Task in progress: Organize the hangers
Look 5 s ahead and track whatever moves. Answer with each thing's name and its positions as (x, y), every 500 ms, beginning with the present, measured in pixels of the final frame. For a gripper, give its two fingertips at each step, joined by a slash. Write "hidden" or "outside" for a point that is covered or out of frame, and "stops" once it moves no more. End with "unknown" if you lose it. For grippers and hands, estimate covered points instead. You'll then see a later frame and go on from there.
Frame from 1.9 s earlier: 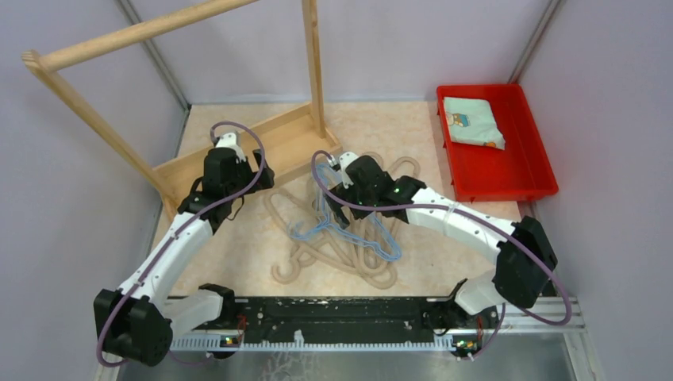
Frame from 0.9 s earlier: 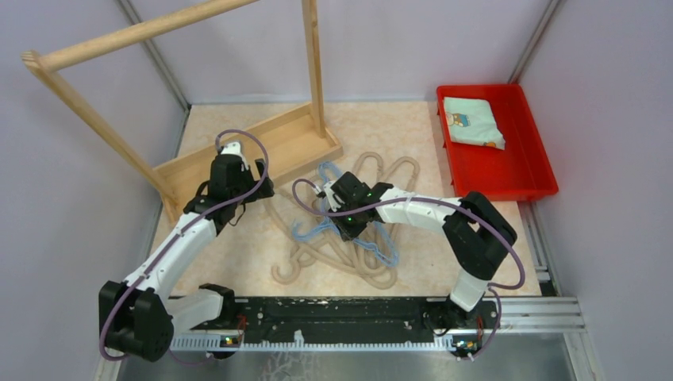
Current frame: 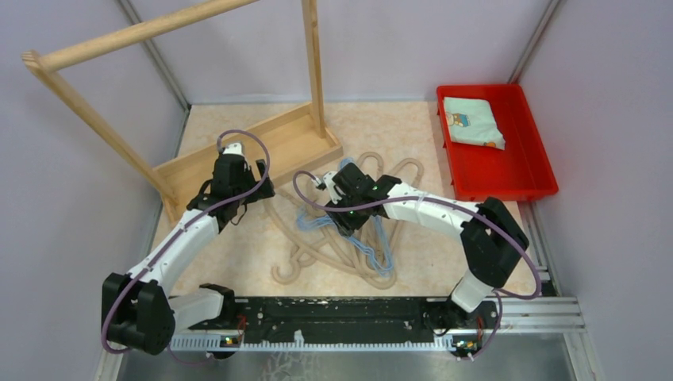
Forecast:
blue wire hanger: (351, 221) (351, 223) (344, 225) stops
robot's right gripper: (341, 233)/(349, 224) (343, 235)/(344, 233) (339, 222)/(340, 221) (339, 216)/(339, 216) (340, 231)/(353, 218) (332, 227)/(343, 217) (339, 227)/(350, 219) (346, 221)/(348, 220) (327, 212)/(335, 206) (318, 228)/(327, 218) (315, 227)/(326, 214)

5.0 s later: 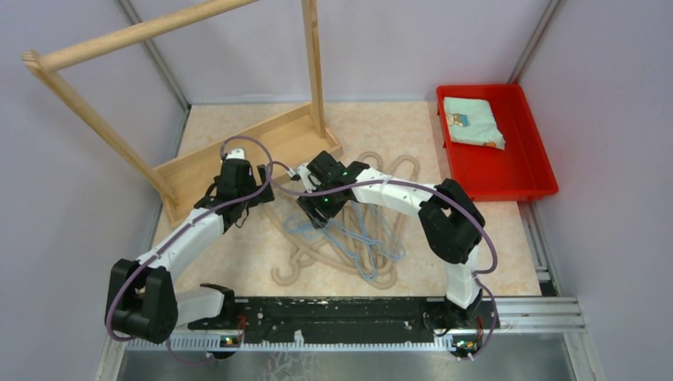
blue wire hanger: (351, 219) (351, 220) (348, 222) (340, 223) (325, 217) (321, 199) (354, 178) (360, 151) (318, 97) (297, 81) (289, 56)
blue wire hanger: (356, 220) (357, 221) (360, 225) (365, 228) (371, 218) (390, 204) stops
blue wire hanger: (340, 227) (340, 228) (341, 227) (329, 226) (304, 224) (294, 222) (293, 230) stops
blue wire hanger: (348, 225) (348, 225) (346, 225) (338, 223) (326, 219) (319, 215) stops
beige plastic hanger: (384, 214) (384, 214) (388, 216) (401, 218) stops
robot's right gripper: (315, 227)/(327, 213) (319, 231)/(330, 219) (324, 225)/(326, 224) (321, 210)/(321, 210) (319, 184)/(319, 183) (323, 161)/(323, 160) (355, 139)/(355, 138) (352, 127)/(353, 127) (307, 71)/(308, 70) (288, 52)/(288, 52) (283, 25)/(284, 24)

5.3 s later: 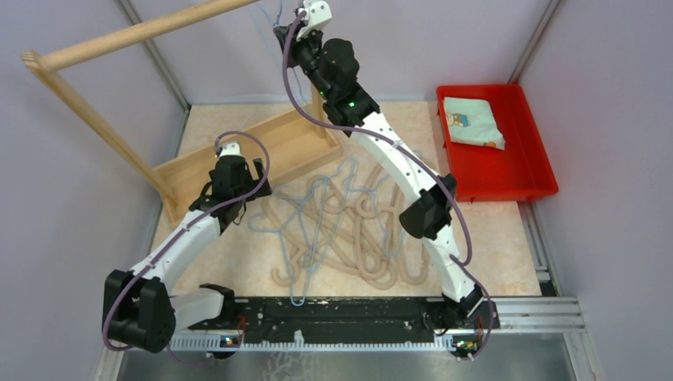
blue wire hanger: (394, 201) (394, 201) (394, 201) (394, 201) (394, 201) (394, 201) (393, 200) (389, 191) (384, 182) (407, 157) (381, 132)
robot's left gripper: (238, 189)/(266, 182) (237, 193)/(266, 186) (238, 195)/(266, 188) (242, 196)/(270, 188) (246, 196)/(273, 189) (248, 197)/(275, 189) (247, 200)/(273, 192) (246, 202)/(273, 194) (247, 202)/(274, 194) (249, 197)/(275, 189) (249, 194)/(276, 186)
robot's right gripper: (275, 28)/(276, 28) (277, 22)/(282, 21) (273, 20)/(301, 12) (293, 44)/(328, 31) (352, 139)/(377, 129) (376, 227)/(393, 221) (375, 235)/(389, 232) (380, 239)/(388, 237) (389, 244)/(389, 243) (411, 212)/(411, 212) (401, 193)/(402, 192)

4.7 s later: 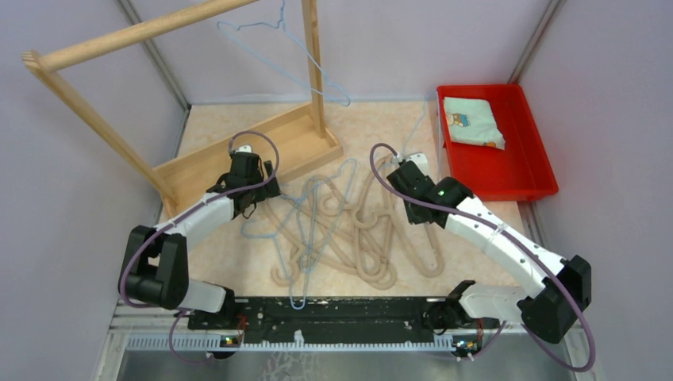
blue wire hanger: (422, 154) (361, 122) (322, 145) (265, 100) (214, 47) (226, 30) (236, 35) (249, 53) (222, 67) (222, 74) (236, 74)
robot's right gripper: (421, 212)/(422, 212) (379, 186)/(380, 186) (352, 198)/(353, 197) (307, 162)/(308, 162) (268, 115)/(268, 115) (265, 89)/(265, 89) (280, 86)/(280, 86) (292, 79)/(296, 87) (315, 94)/(332, 97) (342, 184)/(365, 176) (349, 214)/(370, 206)

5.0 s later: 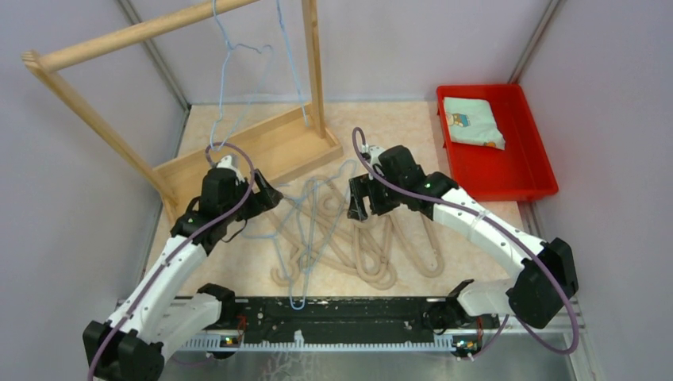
blue wire hanger: (289, 239) (289, 239) (292, 237) (296, 235) (291, 227) (281, 219) (265, 203) (234, 170) (209, 135) (193, 108) (192, 83)
robot's left gripper: (259, 206)/(282, 196) (270, 260)/(290, 248) (279, 253)/(295, 242) (288, 245)/(290, 243) (274, 233)/(274, 233) (260, 216)/(260, 216) (259, 206)/(259, 206) (229, 175)/(229, 175) (199, 131)/(199, 131) (175, 108)/(175, 108) (181, 86)/(181, 86)
robot's right gripper: (349, 214)/(370, 206) (348, 216)/(367, 209) (350, 218)/(370, 212) (351, 219)/(370, 212) (351, 218)/(370, 211) (347, 208)/(359, 202) (346, 204)/(355, 200) (344, 198)/(354, 194) stops

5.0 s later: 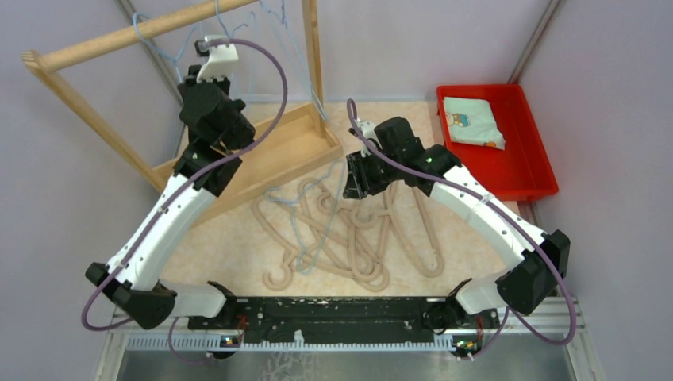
blue wire hanger: (236, 66) (237, 66) (244, 65) (255, 63) (252, 61) (257, 58) (256, 59) (251, 60) (252, 62) (243, 65) (249, 64)
blue wire hanger: (193, 81) (212, 75) (230, 70) (238, 66) (221, 67) (242, 65) (240, 66) (233, 68) (233, 69) stops
robot's left gripper: (181, 84)/(181, 84) (201, 81)/(201, 81) (229, 74)/(229, 74) (246, 83)/(259, 85) (230, 90)/(268, 96) (224, 125)/(261, 128) (245, 191)/(277, 190) (243, 208)/(274, 203) (234, 210)/(264, 202) (232, 206)/(262, 198) (228, 206)/(258, 196)
robot's right gripper: (345, 194)/(354, 190) (345, 194)/(355, 190) (345, 193)/(354, 188) (345, 197)/(358, 192) (344, 197)/(358, 191) (347, 203)/(362, 197) (342, 226)/(356, 220) (304, 243)/(316, 236) (287, 240)/(298, 236) (293, 247)/(301, 243) (306, 246)/(306, 246)

